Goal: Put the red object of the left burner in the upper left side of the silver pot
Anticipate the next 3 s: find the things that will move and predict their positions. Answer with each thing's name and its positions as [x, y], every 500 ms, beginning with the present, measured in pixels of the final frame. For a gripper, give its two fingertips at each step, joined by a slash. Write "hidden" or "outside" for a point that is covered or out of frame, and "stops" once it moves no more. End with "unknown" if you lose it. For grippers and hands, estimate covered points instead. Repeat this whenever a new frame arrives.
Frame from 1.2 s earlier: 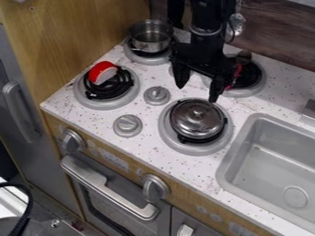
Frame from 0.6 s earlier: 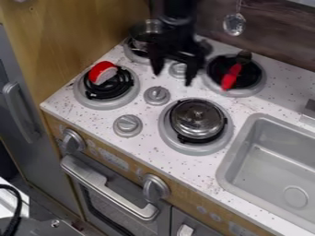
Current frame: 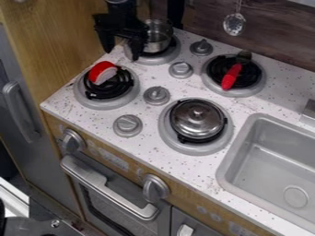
red and white toy sushi: [103, 73] [103, 73] [99, 72] [102, 72] [133, 70] [164, 70] [172, 83]
black robot gripper: [108, 53]/[135, 61] [87, 57]/[112, 65] [87, 67]/[111, 76] [93, 73]/[112, 81] [125, 71]/[142, 78] [156, 72]/[172, 79] [163, 86]/[180, 93]

